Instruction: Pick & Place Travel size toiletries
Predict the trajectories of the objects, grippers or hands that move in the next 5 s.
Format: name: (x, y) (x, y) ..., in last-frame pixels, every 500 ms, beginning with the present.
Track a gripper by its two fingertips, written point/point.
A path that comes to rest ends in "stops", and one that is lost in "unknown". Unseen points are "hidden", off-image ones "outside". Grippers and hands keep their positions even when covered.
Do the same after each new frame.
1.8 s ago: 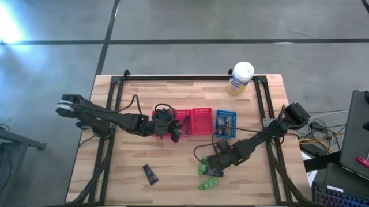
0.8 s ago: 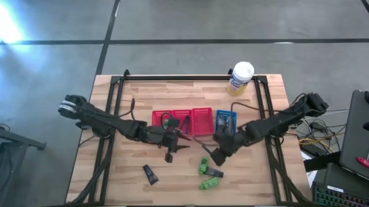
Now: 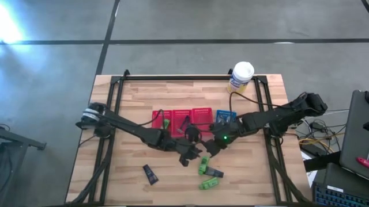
dark disposable razor: (203, 143) (203, 146) (200, 145) (191, 131) (186, 122) (184, 121) (183, 121) stops
robot's left gripper: (205, 141)/(202, 149) (206, 140)/(205, 146) (203, 143)/(203, 144) (196, 139)/(196, 140) (187, 136)/(188, 137) (183, 125)/(184, 125) (183, 129)/(184, 129) (181, 128)/(184, 128) (181, 127)/(183, 127) (170, 143)/(172, 144) (149, 161)/(157, 164)
robot's right gripper: (208, 151)/(208, 151) (208, 154)/(209, 153) (208, 154)/(209, 153) (205, 151)/(209, 147) (213, 126)/(221, 121) (220, 122)/(228, 117) stops

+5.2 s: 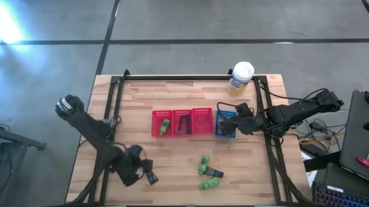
dark toiletry tube: (150, 175) (150, 175) hidden hidden hidden (150, 175) (151, 175) (154, 172) (160, 166) (185, 135) (206, 125)
robot's left gripper: (144, 165)/(152, 166) (142, 171)/(150, 172) (156, 175)/(155, 186) (157, 169)/(151, 178) (154, 167)/(149, 177) (150, 167)/(142, 175) (152, 167)/(145, 175) (149, 168)/(145, 172) (154, 161)/(152, 166) (179, 129)/(179, 134) (197, 121)/(198, 126)
robot's right gripper: (220, 122)/(229, 119) (220, 123)/(229, 119) (221, 131)/(228, 123) (221, 132)/(229, 124) (219, 131)/(228, 124) (219, 130)/(227, 123) (219, 130)/(228, 123) (219, 130)/(228, 123) (217, 134)/(225, 128) (209, 128)/(216, 123) (208, 127)/(215, 123)

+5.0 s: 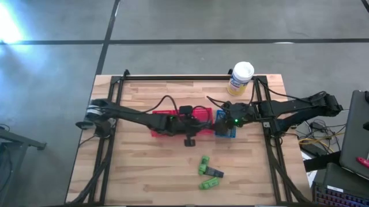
dark toiletry tube: (206, 125) (211, 123) (212, 123) (212, 120) (209, 116) (203, 120) (198, 122) hidden hidden (199, 124) (199, 124)
robot's left gripper: (197, 121)/(198, 126) (202, 119)/(203, 124) (204, 119)/(205, 124) (201, 120)/(203, 128) (184, 122)/(187, 131) (169, 119)/(173, 126) (163, 118)/(167, 124) (164, 117)/(167, 125) (163, 117)/(167, 124) (164, 116)/(168, 123) (165, 119)/(168, 127)
robot's right gripper: (208, 127)/(215, 123) (208, 126)/(214, 122) (210, 125)/(213, 123) (213, 122)/(213, 122) (213, 118)/(213, 118) (208, 117)/(208, 117) (202, 117)/(204, 115) (197, 125)/(203, 120) (197, 133)/(200, 130) (211, 139)/(214, 134) (220, 168)/(222, 158)

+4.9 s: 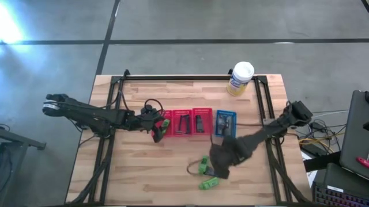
dark toiletry tube: (214, 172) (214, 172) (214, 172) (216, 170) (213, 151) (210, 139) (209, 140) (208, 139) (206, 133) (204, 125) (201, 120)
robot's left gripper: (165, 119)/(168, 126) (165, 123)/(169, 129) (165, 123)/(169, 130) (168, 123)/(169, 131) (176, 130)/(173, 139) (196, 129)/(193, 137) (206, 134)/(203, 141) (205, 138)/(205, 139) (203, 133)/(203, 133) (200, 123)/(200, 123) (198, 121)/(198, 121)
robot's right gripper: (218, 163)/(221, 153) (220, 183)/(222, 171) (218, 179)/(219, 170) (222, 175)/(222, 171) (218, 159)/(219, 155) (216, 146)/(218, 143) (214, 146)/(216, 143) (214, 146)/(215, 143) (215, 141)/(217, 137) (221, 122)/(226, 117) (220, 125)/(227, 120)

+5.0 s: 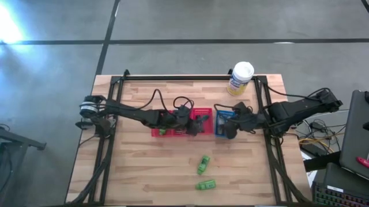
robot's left gripper: (198, 121)/(198, 121) (196, 121)/(198, 121) (200, 120)/(201, 121) (191, 144)/(191, 146) (179, 155)/(178, 157) (175, 167)/(174, 169) (174, 172)/(174, 175) stops
robot's right gripper: (220, 125)/(227, 120) (219, 126)/(227, 120) (220, 128)/(227, 122) (219, 160)/(224, 154) (222, 191)/(223, 178) (218, 194)/(217, 179) (210, 189)/(209, 177) (209, 191)/(204, 179) (207, 190)/(203, 179) (208, 190)/(205, 182) (212, 188)/(211, 182)

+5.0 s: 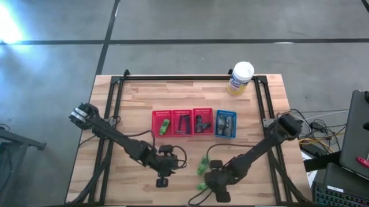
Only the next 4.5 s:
small green bottle: (206, 185) (202, 174) (199, 166) (197, 159) (195, 158) (194, 155) (184, 148) (167, 130) (162, 122) (161, 123)
robot's left gripper: (176, 169)/(175, 173) (185, 161)/(183, 166) (190, 157)/(185, 166) (190, 153)/(186, 162) (193, 151)/(190, 159) (192, 152)/(190, 157) (187, 147)/(186, 151) (168, 131)/(170, 134) (160, 119)/(163, 120) (158, 118)/(164, 118)
robot's right gripper: (212, 188)/(211, 182) (208, 179)/(209, 173) (204, 172)/(205, 166) (198, 164)/(200, 159) (195, 164)/(196, 159) (193, 161)/(194, 156) (198, 161)/(201, 152) (209, 134)/(217, 125) (212, 136)/(219, 129) (214, 155)/(219, 146)

